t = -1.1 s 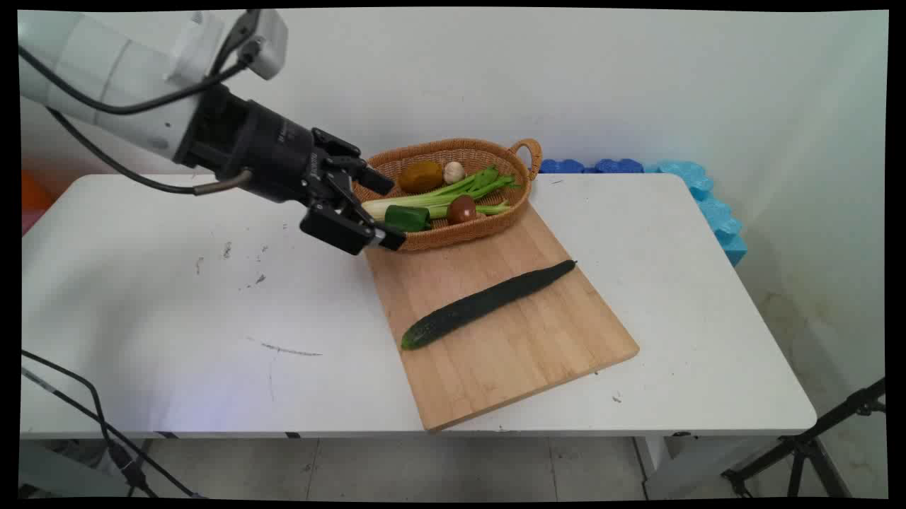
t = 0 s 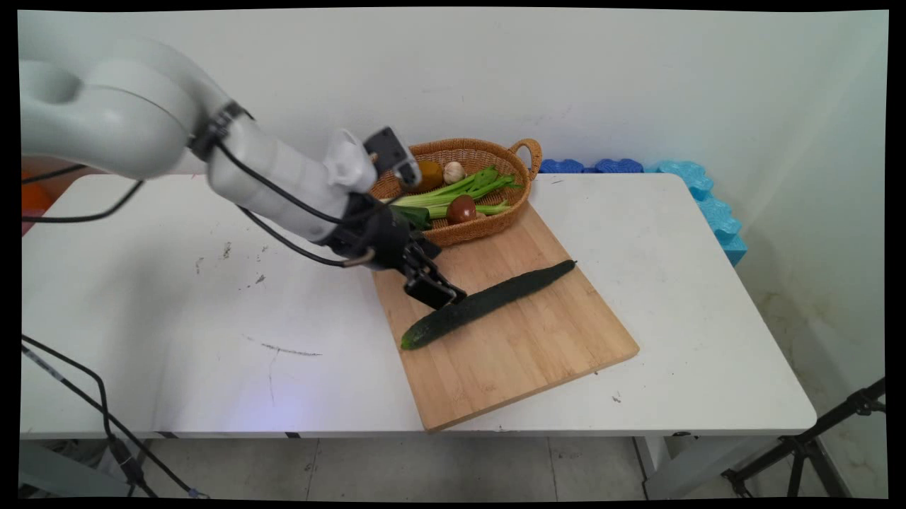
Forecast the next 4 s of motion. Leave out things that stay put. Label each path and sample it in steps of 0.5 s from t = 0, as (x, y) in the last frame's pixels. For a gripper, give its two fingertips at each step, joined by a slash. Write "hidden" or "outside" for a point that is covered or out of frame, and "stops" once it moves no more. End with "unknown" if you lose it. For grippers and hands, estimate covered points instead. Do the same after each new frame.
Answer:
dark green cucumber: (484, 301) (484, 301) (484, 301) (488, 297) (488, 269) (466, 213) (409, 171) (391, 175) (389, 193)
robot gripper: (456, 305)/(464, 296) (467, 320)/(469, 304) (478, 325)/(469, 300) (480, 316)/(472, 296) (477, 284)/(470, 266) (451, 227)/(445, 211) (405, 182)/(398, 167) (389, 186)/(383, 169) (390, 193)/(385, 178)

